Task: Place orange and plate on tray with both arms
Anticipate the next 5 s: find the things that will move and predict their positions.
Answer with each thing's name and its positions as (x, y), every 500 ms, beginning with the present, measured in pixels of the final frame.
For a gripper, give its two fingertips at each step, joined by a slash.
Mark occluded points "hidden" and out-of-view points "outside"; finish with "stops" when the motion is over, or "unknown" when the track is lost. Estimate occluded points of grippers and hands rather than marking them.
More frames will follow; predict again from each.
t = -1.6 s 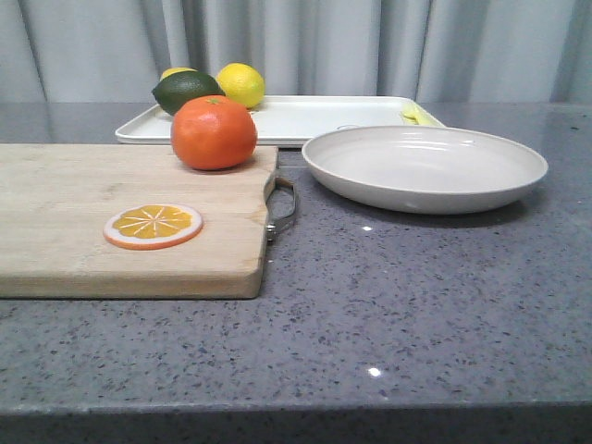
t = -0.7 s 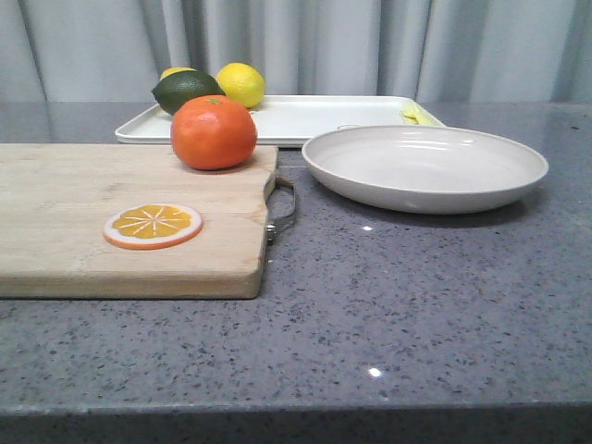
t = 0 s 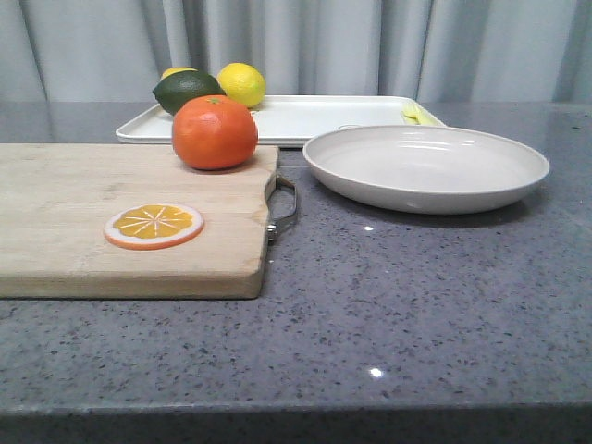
whole orange: (214, 132) (214, 132) (214, 132) (214, 132) (214, 132) (214, 132) (214, 132) (214, 132) (281, 93) (364, 44) (402, 135)
robot's left gripper: outside outside outside outside (102, 27)/(139, 28) (196, 67)/(234, 74) (205, 127)/(242, 137) (209, 135)/(240, 144) (249, 109)/(282, 113) (358, 51)/(400, 56) (398, 132)/(441, 143)

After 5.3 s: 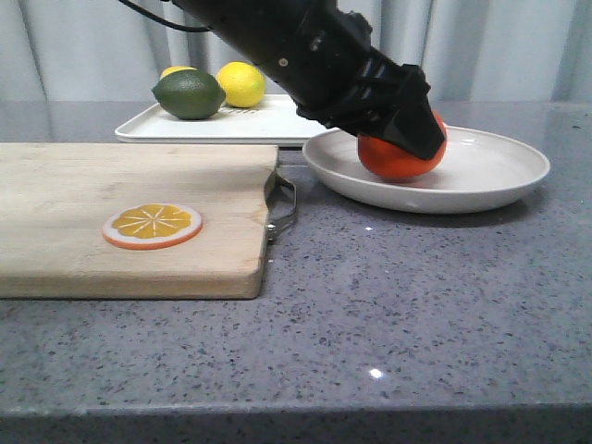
whole orange: (401, 142) (401, 147) (401, 148) (401, 148) (401, 148) (401, 148) (401, 148) (401, 148) (384, 148) (372, 145) (330, 2)
round white plate: (426, 168) (426, 168) (426, 168) (426, 168) (426, 168) (426, 168) (426, 168) (426, 168) (409, 169) (400, 166) (350, 24)
robot's left gripper: (398, 138)/(442, 148) (397, 133)/(453, 146) outside outside outside stops
robot's right gripper: outside outside outside outside outside outside (486, 116)/(543, 139) (474, 154)/(527, 174) (489, 165)/(510, 173) (490, 162)/(494, 164) (435, 30)/(438, 32)

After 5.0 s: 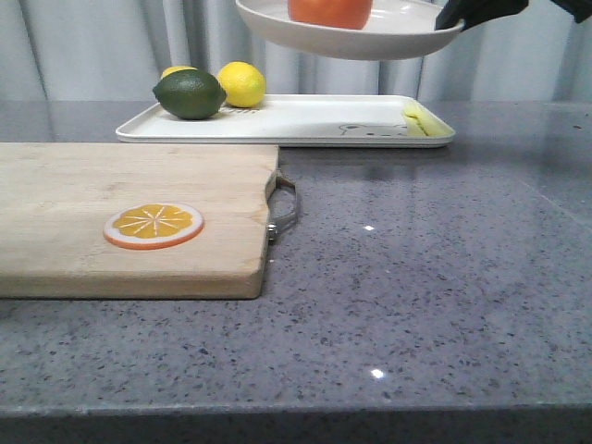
whole orange: (330, 2) (302, 51) (302, 82) (302, 92) (302, 94) (301, 97) (298, 100) stops
round white plate: (350, 24) (317, 68) (318, 95) (318, 104) (318, 105) (317, 108) (316, 112) stops
robot's right gripper: (435, 30)/(438, 32) (389, 73)/(392, 75) (386, 102)/(389, 104) (386, 110)/(389, 112) (386, 111)/(389, 112) (381, 108)/(393, 115) (394, 24)/(424, 38) outside outside outside outside

